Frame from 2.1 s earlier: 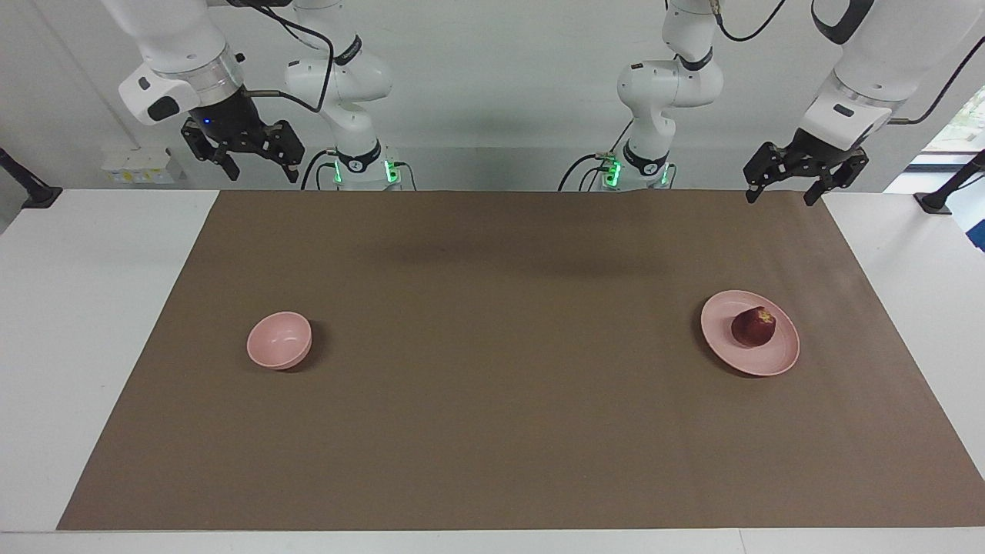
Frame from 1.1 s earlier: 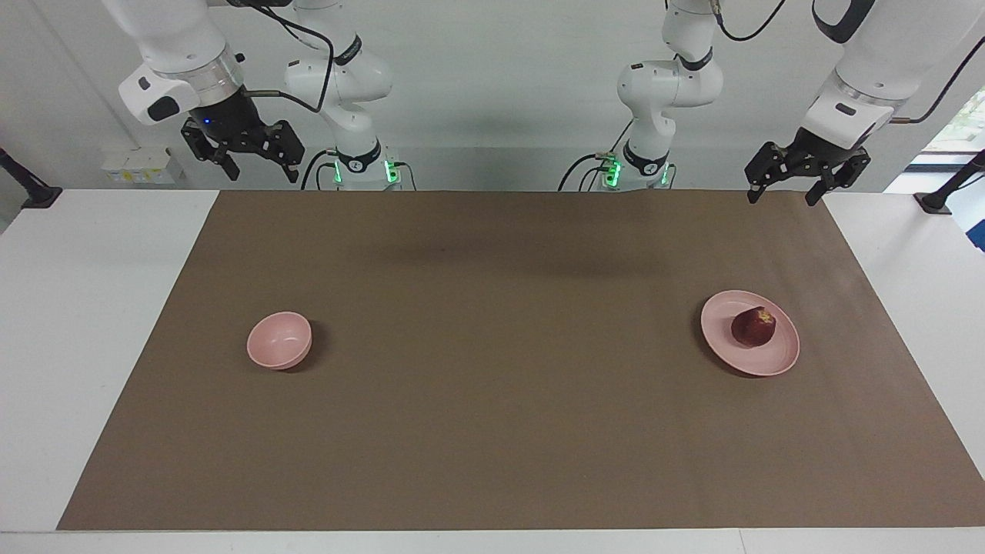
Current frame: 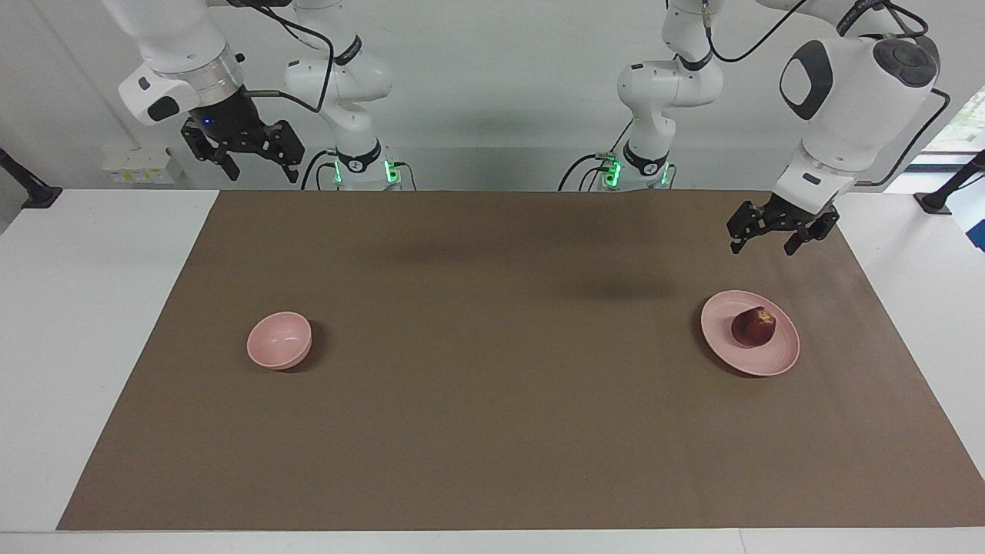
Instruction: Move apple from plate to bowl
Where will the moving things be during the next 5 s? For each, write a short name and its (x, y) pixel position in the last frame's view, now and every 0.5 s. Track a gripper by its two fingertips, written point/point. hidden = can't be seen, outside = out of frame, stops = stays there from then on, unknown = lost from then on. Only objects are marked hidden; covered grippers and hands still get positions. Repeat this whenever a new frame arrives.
dark red apple: (753, 326) (753, 326) (753, 326) (753, 326) (767, 323) (789, 322) (759, 297) (716, 254) (658, 223) (579, 216) (518, 221)
robot's left gripper: (737, 251)/(787, 252) (748, 284)/(795, 285) (741, 323)/(785, 324) (735, 335)/(776, 337) (747, 332)/(782, 333) (775, 333)/(812, 334) (733, 301)/(768, 299) (702, 258)/(728, 246) (642, 236)/(667, 224) (562, 232)/(578, 212) (507, 244)/(513, 210)
robot's right gripper: (236, 175)/(292, 177) (236, 175)/(292, 177) (236, 175)/(291, 177) (241, 175)/(297, 177) (240, 177)/(297, 177) (242, 183)/(299, 181) (273, 214)/(322, 202) (333, 268)/(367, 251) (417, 261)/(445, 243) (436, 241)/(455, 223) (451, 232)/(471, 218)

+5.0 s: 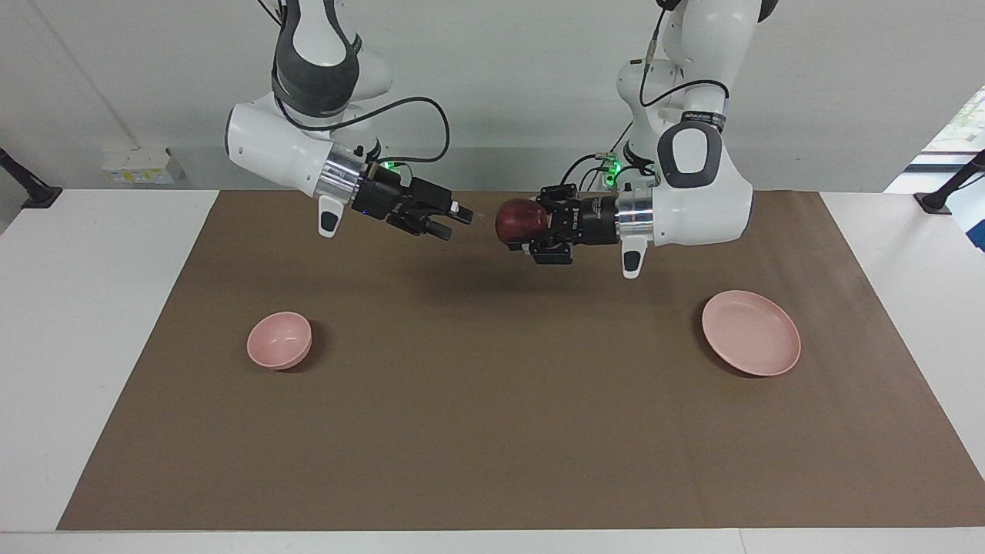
dark red apple: (520, 222) (492, 218) (477, 216) (466, 223) (433, 242) (362, 272) (309, 293) (293, 314) (277, 336) stops
robot's left gripper: (511, 244)/(517, 211) (481, 240)/(482, 205) (467, 238)/(466, 202) (468, 240)/(468, 202) (491, 255)/(489, 213) (532, 277)/(534, 245) (566, 287)/(578, 262) (592, 295)/(613, 276) (670, 293)/(698, 279) (743, 280)/(789, 278) (774, 245)/(829, 248)
robot's right gripper: (450, 233)/(470, 218) (462, 226)/(485, 210) (466, 224)/(489, 208) (468, 225)/(487, 212) (427, 247)/(447, 238) (345, 272)/(375, 270) (279, 298)/(317, 298) (249, 329)/(289, 330) (255, 338)/(293, 338) (249, 339)/(297, 340) (248, 294)/(298, 297)

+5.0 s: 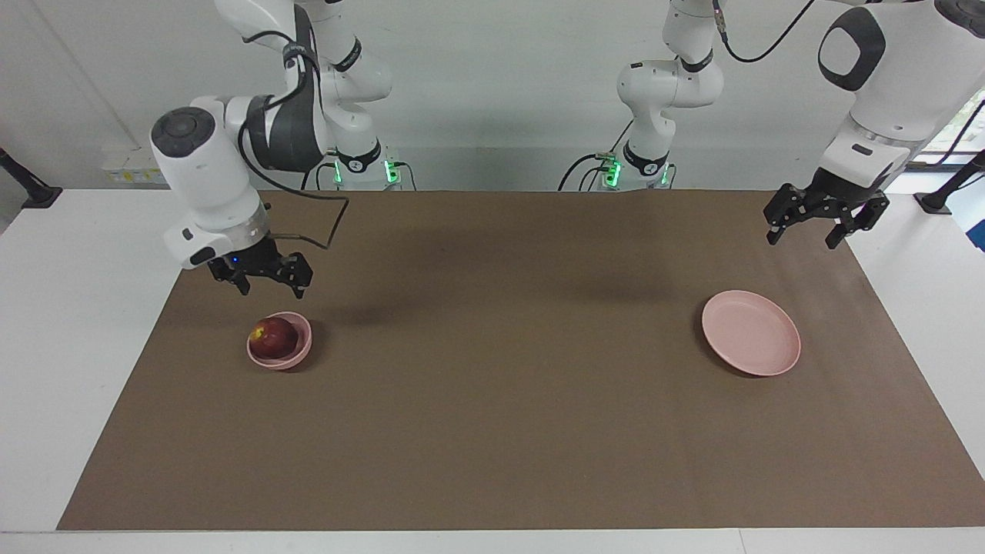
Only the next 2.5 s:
robot's left gripper: (774, 240)/(828, 244) (768, 210)/(822, 215) stops
robot's right gripper: (247, 289)/(297, 292) (230, 206)/(285, 209) (229, 182)/(284, 184) stops

